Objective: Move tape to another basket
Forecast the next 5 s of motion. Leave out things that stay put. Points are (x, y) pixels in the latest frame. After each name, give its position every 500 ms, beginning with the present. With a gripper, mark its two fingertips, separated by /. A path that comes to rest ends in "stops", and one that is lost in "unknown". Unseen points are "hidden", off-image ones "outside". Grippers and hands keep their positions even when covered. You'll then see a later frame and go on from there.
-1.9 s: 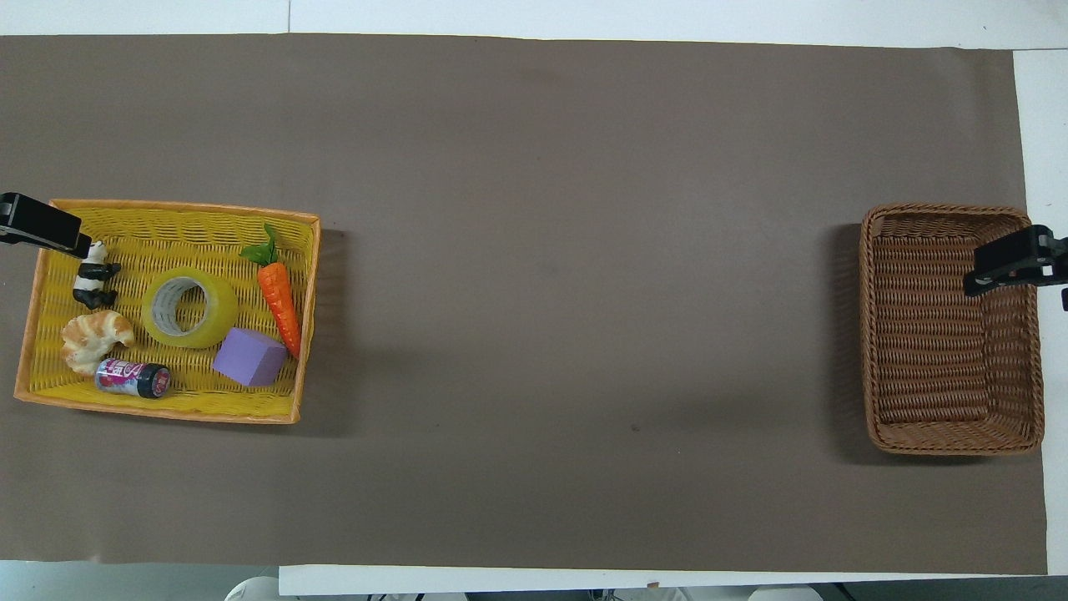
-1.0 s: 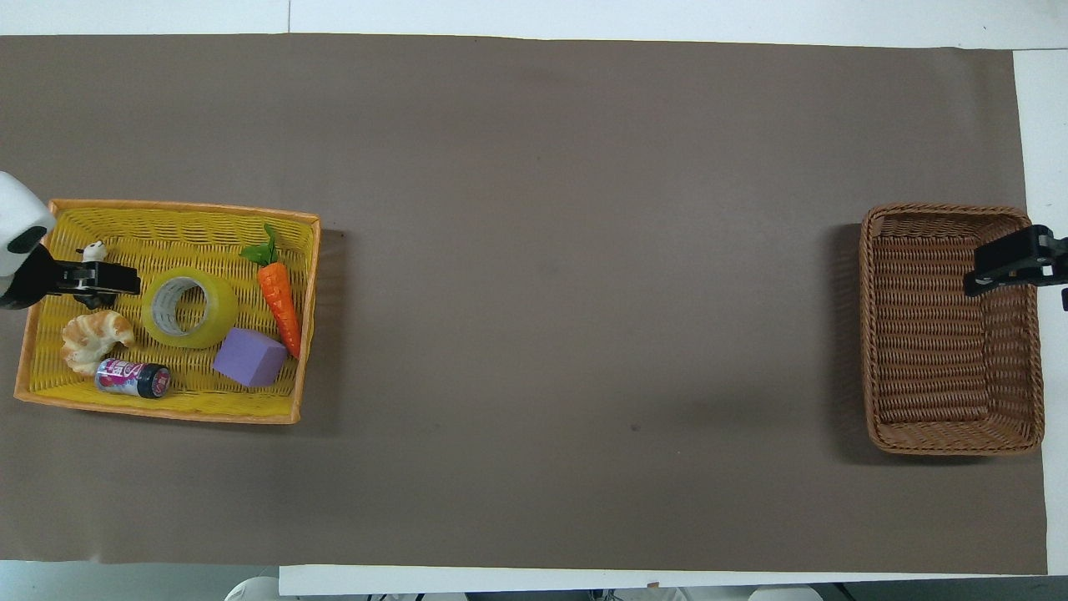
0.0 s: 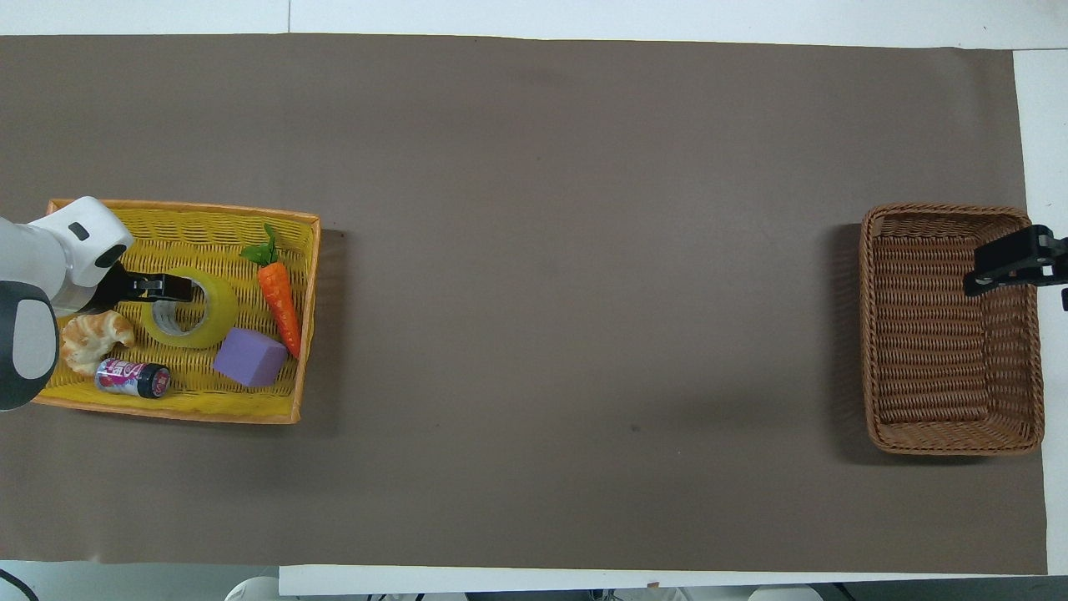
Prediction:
yellow tape roll: (189, 307) (189, 307) (189, 307) (189, 307) (189, 307) (189, 307) (193, 307) (241, 237) (462, 264) (493, 260) (500, 254)
robot's left gripper: (183, 294)/(125, 294) (194, 305)/(138, 305) (186, 303)/(132, 304) (183, 305)/(131, 307) (193, 315)/(142, 318) (194, 315)/(152, 317) (180, 313)/(166, 314) (207, 243)/(191, 246) (447, 278)/(431, 283) (470, 273)/(454, 279) (478, 272)/(462, 278)
robot's right gripper: (1064, 300)/(971, 286) (1064, 300)/(971, 286) (1064, 300)/(971, 286) (1064, 300)/(971, 286) (1064, 300)/(971, 286) (1064, 300)/(971, 286) (1064, 300)/(971, 286) (1064, 300)/(971, 286) (1064, 300)/(971, 286) outside/(992, 289) (909, 267)/(849, 267)

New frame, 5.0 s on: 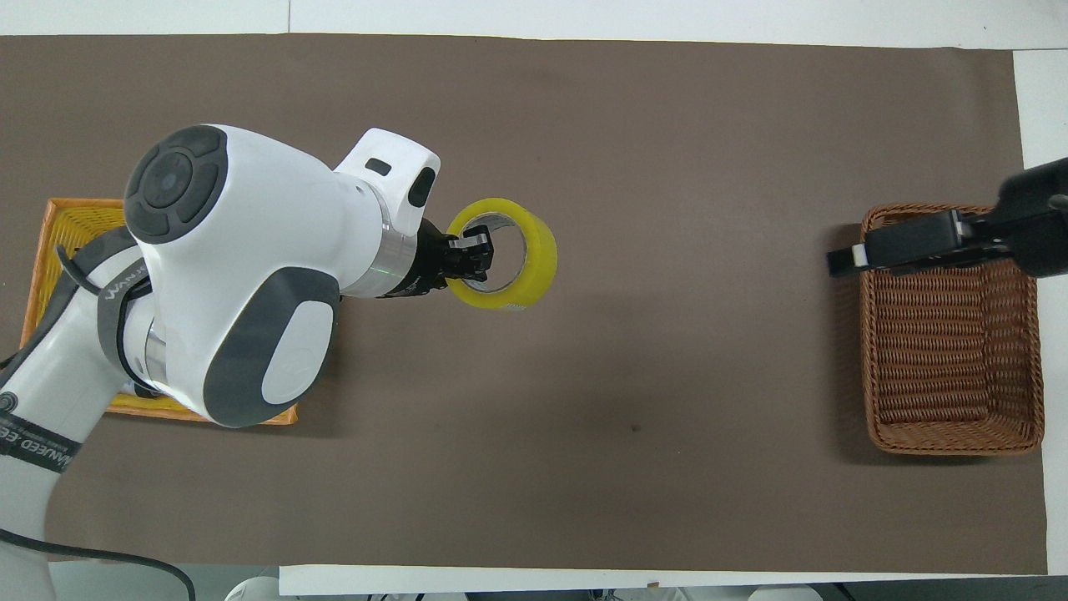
yellow tape roll: (501, 254) (501, 254) (499, 260) (499, 261) (499, 263) (499, 265) (508, 268) (644, 271) (875, 317) (960, 342) (950, 344)
robot's left gripper: (478, 270)/(462, 277) (479, 269)/(463, 276) (478, 276)/(462, 282) (479, 276)/(463, 283) (478, 280)/(462, 286) (478, 281)/(462, 287) (476, 245)/(428, 270) (178, 187)/(96, 226) outside (17, 215)/outside (17, 223)/outside
robot's right gripper: (888, 265)/(831, 264) (638, 253)/(600, 233) (580, 254)/(548, 233) (547, 266)/(513, 246) (546, 262)/(519, 244) (539, 262)/(520, 251) (540, 264)/(521, 253) (661, 259)/(647, 250) (930, 315)/(928, 311) (996, 331)/(997, 330) (977, 335)/(977, 335)

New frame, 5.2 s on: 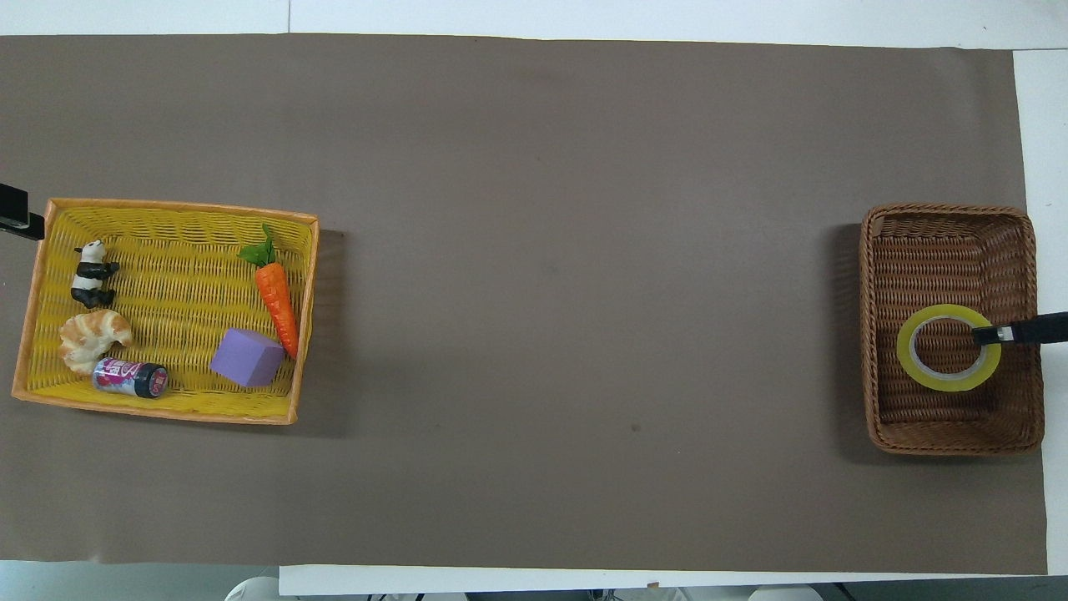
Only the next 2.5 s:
robot's left gripper: (31, 227)/outside (43, 229)/outside (62, 242)/outside stops
robot's right gripper: (975, 335)/(974, 336) (963, 339)/(961, 341) (979, 329)/(974, 335) (1029, 284)/(998, 310) (1038, 266)/(966, 282) outside/(994, 267)

